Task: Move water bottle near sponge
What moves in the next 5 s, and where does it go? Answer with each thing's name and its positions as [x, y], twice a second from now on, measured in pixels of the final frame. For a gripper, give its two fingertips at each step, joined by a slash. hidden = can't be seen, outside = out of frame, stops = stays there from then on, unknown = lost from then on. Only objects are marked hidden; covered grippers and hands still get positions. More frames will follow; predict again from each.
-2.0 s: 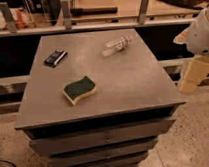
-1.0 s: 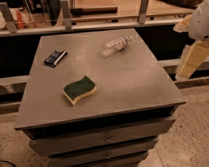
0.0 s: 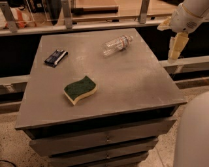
robot gripper: [171, 62]/[158, 28] [165, 51]/[152, 13] [156, 47]/[143, 8] [147, 45]/[132, 8] [143, 45]/[126, 9] [139, 43]/[125, 5] [136, 40]/[122, 3] [133, 46]/[118, 11] [130, 52]/[114, 20] [129, 53]/[112, 23] [128, 55]/[110, 26]

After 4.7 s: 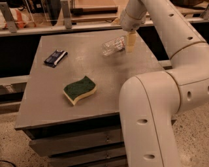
clear plastic water bottle: [117, 45] [117, 45] [117, 46] [117, 46] [119, 46] [120, 45] [118, 41] [113, 37] [111, 39] [107, 40] [101, 35]
robot gripper: [129, 54]/[111, 24] [128, 55]/[110, 27] [125, 55]/[110, 32] [121, 55]/[110, 38] [120, 53]/[112, 40] [121, 52]/[113, 40] [117, 47]/[110, 36] [112, 43]/[106, 33] [111, 45]/[104, 35] [108, 46]/[102, 35] [102, 42]/[95, 29]

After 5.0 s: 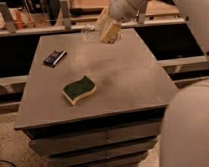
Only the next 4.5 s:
clear plastic water bottle: [101, 35] [94, 54] [92, 64] [91, 69] [91, 71] [90, 68] [91, 69] stops
green and yellow sponge: [80, 90] [80, 90] [80, 91] [80, 93] stops
robot gripper: [102, 42]/[95, 29] [95, 61]/[88, 48] [92, 71]/[85, 58] [90, 77]/[84, 62] [89, 79]/[84, 64] [88, 77]/[83, 62] [91, 79]/[82, 56] [95, 82]/[82, 48] [99, 81]/[85, 46] [106, 79]/[93, 42]

